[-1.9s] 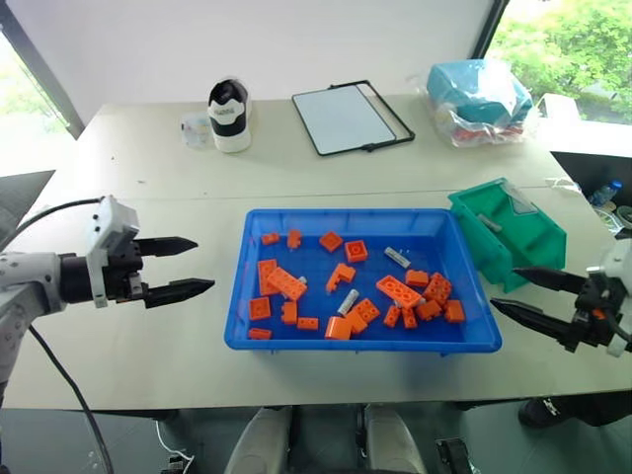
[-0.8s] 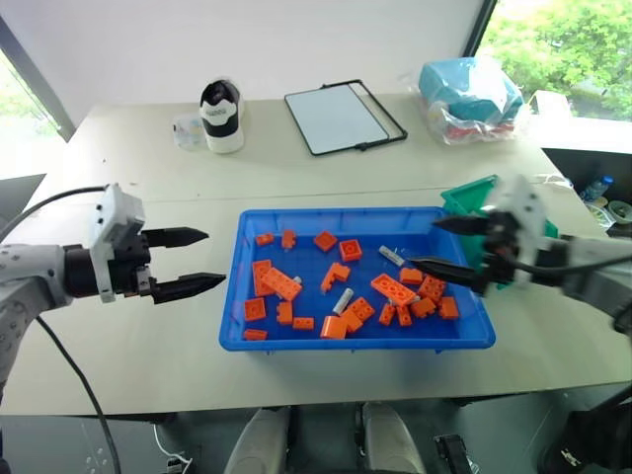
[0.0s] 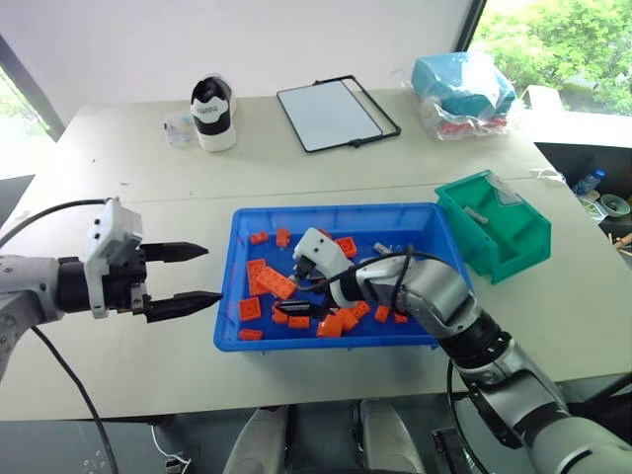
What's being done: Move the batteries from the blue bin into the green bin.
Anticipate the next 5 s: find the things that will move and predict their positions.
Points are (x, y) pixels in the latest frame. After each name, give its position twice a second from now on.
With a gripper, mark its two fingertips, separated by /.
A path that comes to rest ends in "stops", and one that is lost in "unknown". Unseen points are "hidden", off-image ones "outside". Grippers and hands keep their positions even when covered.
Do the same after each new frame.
grey battery: (283, 286) (271, 288) (270, 283) (270, 283) (267, 286) (318, 238) (469, 215) hidden hidden (499, 249) hidden
long orange brick: (275, 282) (274, 268) (302, 247) hidden hidden (306, 247) stops
left gripper: (209, 251)/(223, 295) (206, 238)/(222, 280) (212, 222)/(230, 264) (211, 226)/(230, 269) (210, 227)/(230, 271) (224, 224)/(243, 267) (248, 218)/(262, 259) (255, 219)/(270, 261) (249, 225)/(267, 267) (239, 222)/(258, 266) (245, 223)/(262, 266)
right gripper: (287, 278)/(275, 307) (283, 265)/(275, 283) (304, 247)/(294, 268) (275, 254)/(277, 285) (266, 271)/(271, 291) (320, 236)/(321, 244) (463, 210)/(462, 215) (403, 216)/(405, 239) (334, 250)/(346, 281) (326, 272)/(342, 302) (342, 253)/(342, 267)

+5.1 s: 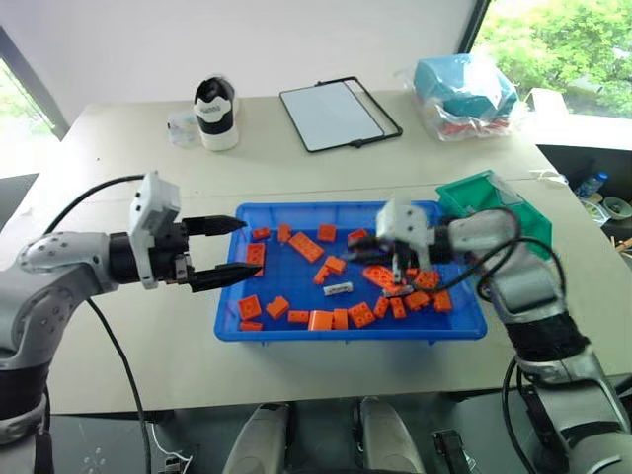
grey battery: (338, 288) (334, 281) (335, 282) (334, 280) (334, 280) (334, 280) (383, 212) (491, 211) hidden (492, 238) (492, 238)
left gripper: (247, 223)/(264, 267) (260, 212)/(274, 256) (252, 218)/(269, 262) (251, 216)/(269, 261) (254, 211)/(271, 255) (260, 207)/(275, 251) (259, 223)/(274, 267) (265, 218)/(278, 262) (273, 223)/(285, 268) stops
right gripper: (347, 247)/(342, 257) (367, 235)/(364, 246) (335, 277)/(333, 286) (336, 260)/(334, 302) (342, 271)/(340, 301) (340, 267)/(334, 286) (383, 208)/(381, 219) (484, 203)/(481, 208) (400, 223)/(378, 247) (419, 254)/(412, 292) (412, 262)/(407, 293)

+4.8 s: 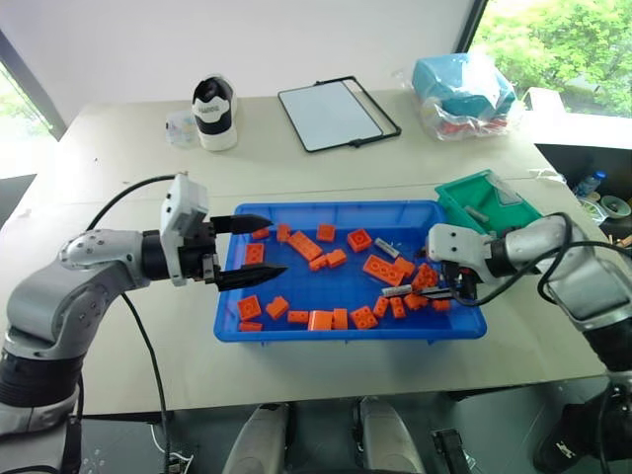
grey battery: (397, 291) (397, 289) (393, 285) (392, 284) (396, 287) (400, 290) (403, 295) (404, 298) (405, 298) (418, 259) (458, 201)
left gripper: (274, 223)/(287, 269) (270, 220)/(285, 265) (271, 215)/(287, 260) (272, 212)/(288, 257) (270, 210)/(288, 254) (270, 208)/(288, 252) (271, 204)/(288, 248) (272, 202)/(288, 246) (273, 204)/(290, 248) (275, 212)/(289, 258) (276, 219)/(286, 268)
right gripper: (415, 254)/(413, 292) (407, 276)/(398, 293) (405, 268)/(406, 293) (400, 264)/(406, 294) (398, 271)/(400, 294) (404, 282)/(402, 294) (410, 289)/(407, 300) (412, 284)/(412, 306) (409, 287)/(409, 304) (421, 255)/(419, 265) (454, 201)/(449, 211)

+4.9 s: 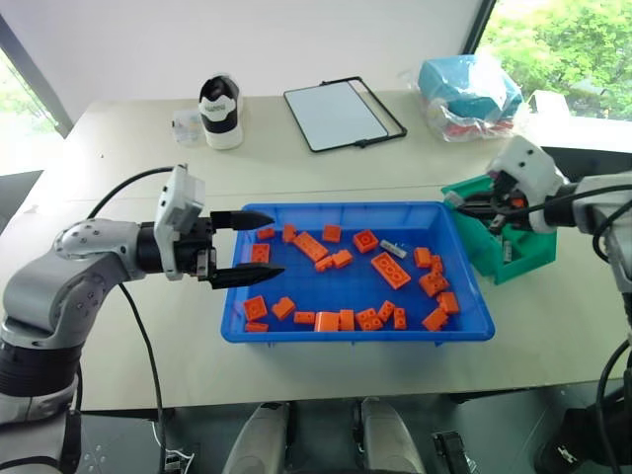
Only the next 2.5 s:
grey battery: (393, 249) (393, 249) (393, 248) (395, 242) (397, 236) hidden
right gripper: (460, 200)/(456, 208) (430, 205)/(420, 220) (407, 218)/(394, 237) (399, 234)/(391, 248) (415, 224)/(406, 236) (458, 204)/(436, 226)

